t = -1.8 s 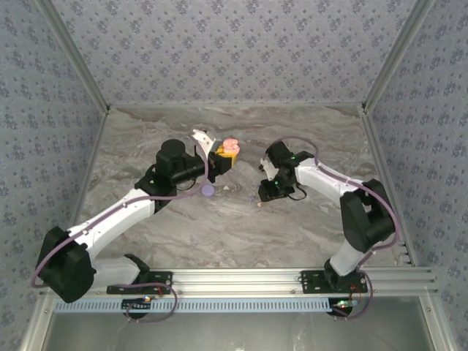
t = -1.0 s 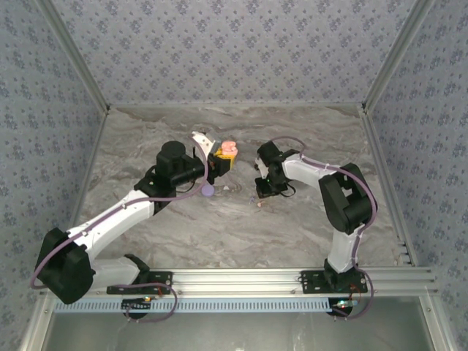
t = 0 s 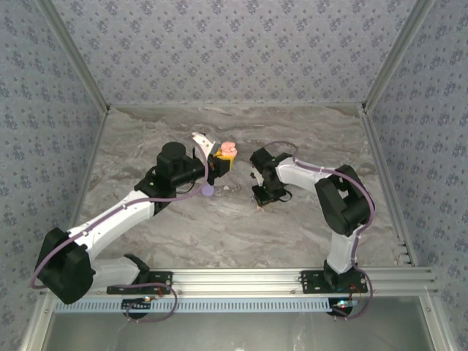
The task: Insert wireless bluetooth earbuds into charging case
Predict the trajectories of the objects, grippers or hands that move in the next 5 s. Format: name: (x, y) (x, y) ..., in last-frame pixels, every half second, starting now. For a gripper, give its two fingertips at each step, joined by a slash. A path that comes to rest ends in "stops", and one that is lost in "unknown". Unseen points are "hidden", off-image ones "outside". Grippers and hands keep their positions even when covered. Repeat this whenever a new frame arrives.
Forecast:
pink earbud: (260, 208) (260, 209) (259, 209) (259, 209) (258, 209) (260, 210) (261, 210) (273, 204) (279, 198) (281, 196) (282, 195)
robot's right gripper: (261, 204)/(265, 203) (263, 205)/(270, 202) (254, 204)/(266, 202) (255, 206)/(266, 205) (255, 208)/(265, 206) (258, 210)/(265, 209) (260, 210)/(263, 209) (272, 202)/(274, 202) (279, 197)/(284, 196) (276, 195)/(286, 195) (277, 193)/(285, 194)

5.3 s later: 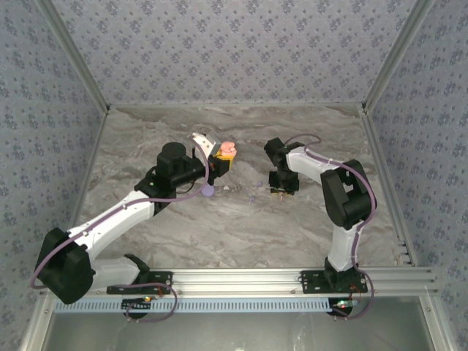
pink charging case: (228, 150) (228, 150) (228, 150) (229, 155) (231, 160) (233, 163) (237, 163) (243, 161) (246, 160) stops
robot's left gripper: (229, 153)/(232, 156) (229, 153)/(232, 156) (229, 153)/(232, 156) (230, 158)/(233, 161) (232, 164)/(236, 166) (235, 167)/(238, 169) (239, 167)/(243, 170) (248, 165)/(251, 167) (250, 162)/(253, 165) stops
robot's right gripper: (277, 193)/(285, 194) (278, 194)/(284, 195) (279, 194)/(283, 195) (278, 194)/(282, 194) (274, 184)/(279, 184) (270, 174)/(274, 174) (262, 156)/(267, 156) (251, 151)/(256, 150) (247, 151)/(251, 150) stops

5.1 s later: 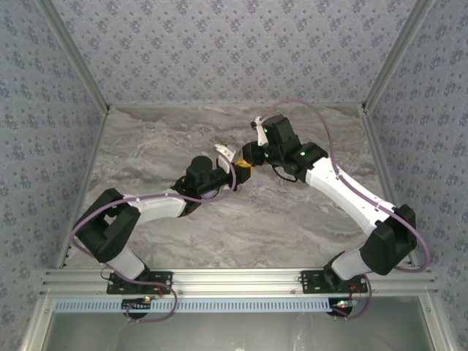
pink charging case: (246, 159) (246, 159) (247, 159) (247, 158) (245, 152) (244, 144) (247, 147) stops
pink earbud: hidden hidden hidden hidden hidden (247, 145) (251, 147) (253, 148) (255, 150) (255, 151) hidden
robot's left gripper: (251, 161)/(254, 164) (251, 161)/(254, 164) (251, 160)/(254, 163) (251, 160)/(254, 163) (246, 156)/(249, 159) (246, 146)/(248, 149) (250, 150)/(251, 154) (251, 151)/(252, 155) (253, 153)/(254, 157) (253, 154)/(255, 157) (250, 151)/(253, 154)
robot's right gripper: (244, 152)/(249, 151) (244, 153)/(249, 152) (244, 154)/(250, 153) (242, 154)/(253, 152) (261, 142)/(273, 141) (269, 144)/(279, 143) (262, 149)/(268, 148) (256, 148)/(259, 147) (253, 146)/(255, 145) (253, 144)/(255, 144) (263, 141)/(267, 140)

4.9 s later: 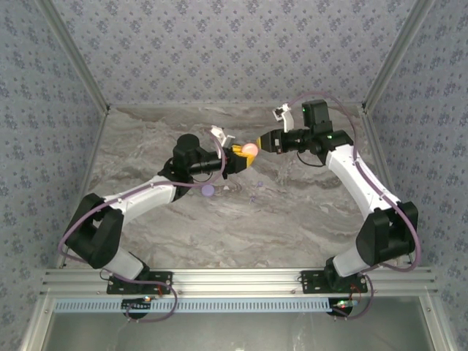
pink charging case: (250, 150) (241, 143) (228, 146) (223, 149) stops
robot's left gripper: (252, 152)/(254, 155) (242, 143)/(245, 144) (229, 150)/(233, 148) (225, 151)/(228, 149) (220, 154)/(226, 151) (208, 152)/(221, 148) (192, 158)/(207, 155) (196, 176)/(213, 175) (200, 184)/(216, 183) (202, 190)/(217, 189) (207, 187)/(219, 188)
robot's right gripper: (258, 142)/(261, 142) (280, 148)/(286, 148) (284, 155)/(289, 156) (284, 159)/(290, 160) (284, 159)/(290, 160) (285, 161)/(291, 161) stops

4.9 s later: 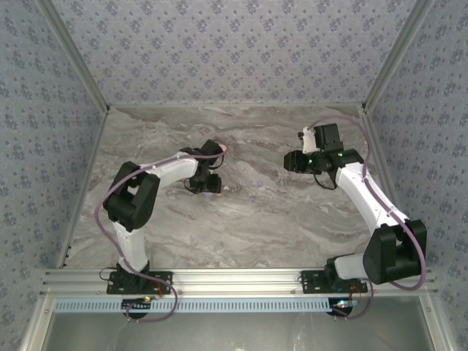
purple charging case: (208, 190) hidden hidden hidden (238, 174) stops
robot's left gripper: (205, 189)/(217, 190) (222, 171)/(232, 175) (235, 171)/(245, 177) (231, 164)/(245, 172) (218, 179)/(226, 179) (227, 185)/(231, 184) (230, 180)/(233, 179) (228, 178)/(231, 177) (228, 176)/(232, 175) (228, 174)/(232, 173) (227, 171)/(232, 170)
robot's right gripper: (285, 163)/(293, 164) (286, 167)/(294, 168) (286, 170)/(294, 170) (279, 174)/(288, 175) (253, 164)/(259, 164) (245, 163)/(247, 163) (243, 167)/(245, 167) (243, 170)/(246, 170) (245, 175)/(248, 175) (246, 177)/(250, 177) (246, 179)/(250, 178)

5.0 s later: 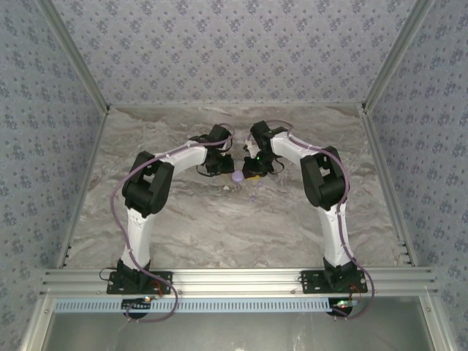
purple charging case: (238, 176) (238, 176) (238, 176) (237, 177) (237, 177) (237, 177) (237, 176) (233, 175) (232, 154) (234, 138) (238, 140)
robot's left gripper: (227, 171)/(232, 170) (213, 167)/(222, 165) (219, 167)/(228, 164) (223, 173)/(231, 170) (229, 173)/(236, 171) (234, 174)/(241, 171) (237, 174)/(241, 171) (234, 174)/(237, 173) (231, 141)/(233, 140) (233, 136)/(235, 137) (238, 139)/(239, 140)
robot's right gripper: (246, 179)/(250, 178) (250, 173)/(255, 173) (243, 171)/(249, 173) (242, 172)/(246, 173) (242, 174)/(245, 175) (242, 174)/(245, 175) (243, 174)/(246, 175) (247, 173)/(253, 174) (258, 144)/(264, 145) (251, 139)/(256, 139) (244, 141)/(247, 139)

